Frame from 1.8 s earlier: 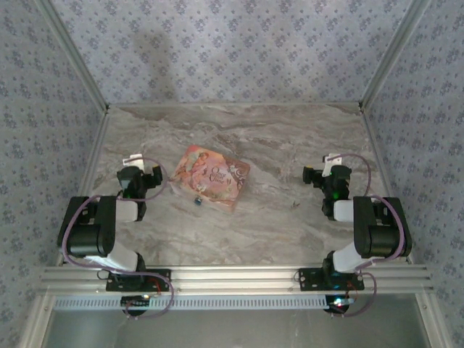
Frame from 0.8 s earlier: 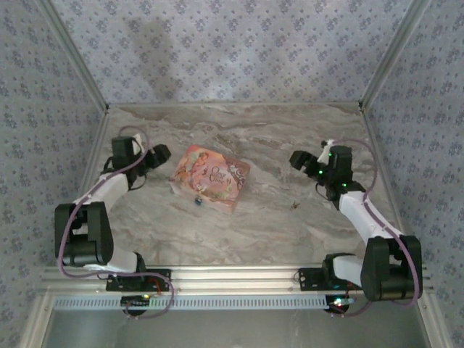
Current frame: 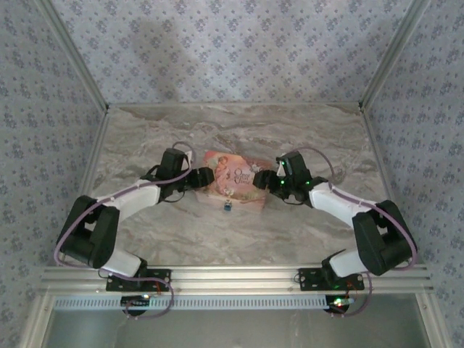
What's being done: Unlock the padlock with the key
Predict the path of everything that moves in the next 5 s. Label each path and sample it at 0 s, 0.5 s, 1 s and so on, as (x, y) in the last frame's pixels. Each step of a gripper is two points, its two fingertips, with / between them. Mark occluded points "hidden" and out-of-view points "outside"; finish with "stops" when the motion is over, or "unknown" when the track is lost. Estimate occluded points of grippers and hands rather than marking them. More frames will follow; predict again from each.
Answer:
pink illustrated box: (235, 181) (243, 170) stops
small blue padlock: (228, 206) (242, 193) stops
small silver keys: (295, 205) (295, 205) (295, 205) hidden hidden hidden hidden hidden (266, 160) (261, 159) (259, 159)
robot's left gripper: (200, 181)/(213, 177) (212, 172)/(225, 167) (201, 173)/(217, 169) (206, 191)/(223, 189) (210, 195)/(227, 193) (210, 197)/(226, 195) (209, 197)/(225, 195) (214, 163)/(230, 161) (228, 148)/(233, 146) (248, 151)/(252, 151) (258, 153)/(260, 153)
robot's right gripper: (254, 182)/(266, 188) (262, 161)/(276, 167) (279, 165)/(296, 172) (292, 198)/(301, 202) (290, 203)/(297, 207) (292, 204)/(294, 205) (295, 200)/(296, 201) (288, 162)/(288, 162) (268, 161)/(268, 161) (263, 164)/(264, 164) (262, 164)/(263, 163)

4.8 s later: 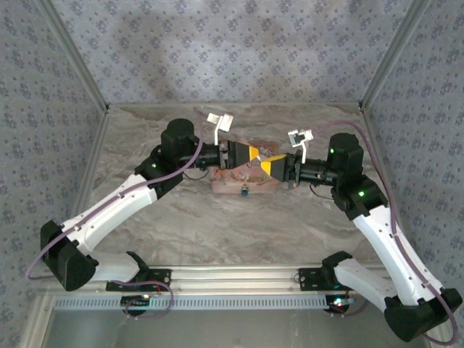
small silver keys: (259, 159) (259, 159) (260, 157) (261, 156) (262, 153) (262, 152) (265, 152) (266, 152) stops
robot's left gripper: (255, 152)/(258, 152) (258, 152)/(260, 152) (258, 150)/(258, 150) (258, 151)/(258, 151) (257, 151)/(258, 151) (259, 149)/(259, 149) (262, 150)/(263, 150) (265, 151)/(265, 151) stops
robot's right gripper: (262, 165)/(263, 164) (263, 162)/(263, 162) (263, 161)/(263, 161) (266, 160)/(266, 159) (267, 156)/(267, 156) (266, 157)/(266, 157) (267, 156)/(267, 156) (268, 156)/(269, 155) (271, 156)/(273, 155) (271, 155)/(274, 154) (269, 156)/(270, 155)

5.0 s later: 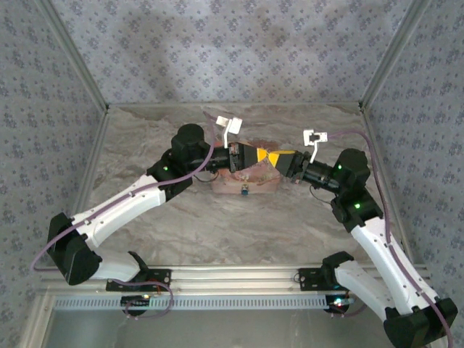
small silver keys: (268, 154) (264, 152) (258, 149) (262, 149) hidden (258, 150) (250, 152) (252, 154) (252, 154) (252, 154) (253, 170)
robot's left gripper: (266, 153)/(266, 153) (257, 150)/(262, 150) (249, 151)/(256, 147) (256, 152)/(262, 148) (259, 150)/(260, 149) (253, 146)/(253, 146) (247, 149)/(247, 149) (251, 149)/(251, 149) (253, 148)/(253, 148) (252, 147)/(252, 147) (240, 146)/(248, 145)
robot's right gripper: (269, 156)/(270, 155) (273, 154)/(274, 154) (266, 159)/(267, 158) (260, 155)/(261, 154) (260, 155)/(261, 155) (265, 160)/(278, 151) (270, 153)/(278, 151) (261, 151)/(264, 150) (253, 153)/(255, 152) (253, 153)/(253, 153) (255, 159)/(256, 159)

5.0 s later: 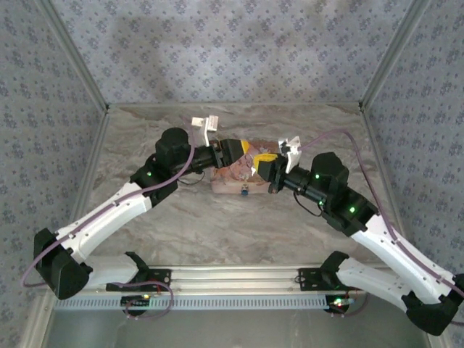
small silver keys: (253, 170) (253, 159) (249, 153) (251, 151) (251, 150) (249, 149) (246, 149) (244, 150) (239, 157) (238, 180) hidden
robot's left gripper: (240, 145)/(248, 145) (242, 145)/(250, 144) (247, 145)/(250, 145) (249, 145)/(249, 145) (250, 144)/(250, 144) (248, 143)/(248, 143) (245, 142)/(245, 142) (244, 142)/(244, 142) (235, 146)/(241, 144) (223, 189)/(237, 186) (219, 191)/(235, 188)
robot's right gripper: (255, 159)/(256, 158) (257, 157)/(258, 156) (251, 154)/(252, 154) (253, 152)/(253, 152) (252, 153)/(256, 151) (251, 152)/(254, 151) (247, 152)/(249, 152) (248, 152)/(248, 152) (254, 152)/(254, 152) (273, 140)/(274, 140) (265, 125)/(266, 125)

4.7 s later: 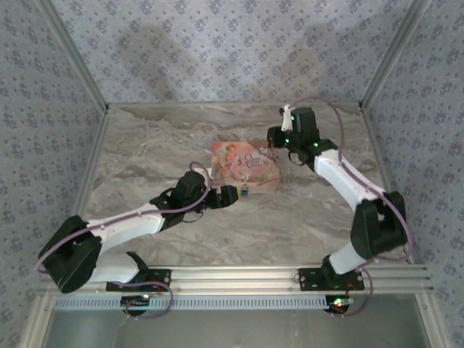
pink illustrated box: (245, 167) (244, 166) (244, 168) (243, 171) (245, 170) (245, 169) (250, 166) (254, 163) stops
small blue padlock: (244, 190) (242, 189) (241, 192) (240, 194) (240, 193) (239, 191) (244, 190) (251, 187) stops
robot's left gripper: (223, 196)/(238, 193) (214, 185)/(230, 182) (210, 182)/(229, 179) (216, 193)/(235, 193) (216, 188)/(236, 189) (224, 195)/(240, 199) (238, 191)/(252, 198) (250, 191)/(260, 200) (241, 191)/(255, 199) (240, 187)/(256, 196) (248, 187)/(262, 196)
robot's right gripper: (269, 133)/(269, 133) (265, 130)/(265, 130) (259, 138)/(259, 138) (257, 143)/(257, 143) (256, 142)/(257, 142) (256, 141)/(257, 141) (255, 140)/(255, 140) (253, 140)/(254, 140) (256, 140)/(256, 140) (292, 136)/(292, 136) (291, 147)/(292, 148)

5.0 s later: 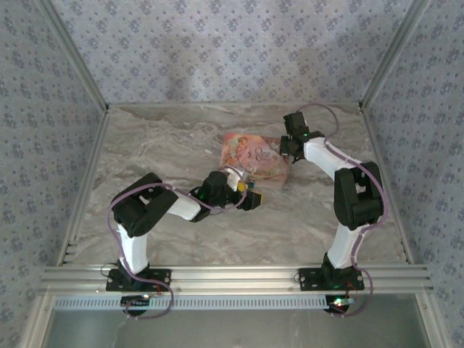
pink illustrated box: (254, 161) (250, 161) (247, 159) (244, 159) (241, 158) stops
small blue padlock: (251, 183) (246, 183) (245, 183) (244, 182) (237, 180) (238, 181) (238, 181) (238, 181) (239, 183) (237, 182) (236, 181)
robot's left gripper: (248, 187)/(262, 195) (242, 186)/(257, 193) (239, 183)/(256, 191) (249, 187)/(263, 194) (237, 185)/(250, 189) (232, 183)/(246, 187) (234, 180)/(249, 185) (238, 182)/(252, 187) stops
robot's right gripper: (291, 147)/(292, 148) (287, 148)/(288, 148) (285, 148)/(286, 148) (283, 148)/(283, 148) (280, 149)/(280, 149) stops

